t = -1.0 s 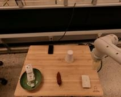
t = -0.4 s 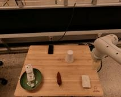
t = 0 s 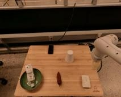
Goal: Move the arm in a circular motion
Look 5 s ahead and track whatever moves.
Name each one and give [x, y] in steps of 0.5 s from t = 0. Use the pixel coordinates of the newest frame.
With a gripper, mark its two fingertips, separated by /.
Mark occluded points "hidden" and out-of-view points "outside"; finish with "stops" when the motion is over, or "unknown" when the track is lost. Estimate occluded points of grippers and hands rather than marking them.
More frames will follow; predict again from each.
robot's right gripper: [93, 70]/[90, 56] [93, 70]/[90, 56] [90, 65]/[86, 53] [86, 62]/[83, 50] [83, 61]/[79, 49] [79, 61]/[75, 49] [77, 60]/[73, 49] [77, 60]/[72, 49] [78, 61]/[73, 49] [79, 61]/[74, 50] [79, 62]/[74, 50]

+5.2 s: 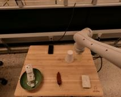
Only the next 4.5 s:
robot's right gripper: [79, 62]/[74, 50] [79, 62]/[74, 51] [80, 63]/[74, 51] [79, 63]/[74, 52] [79, 64]/[73, 53] [79, 64]/[73, 53] [81, 64]/[74, 53] [81, 63]/[74, 53] stops

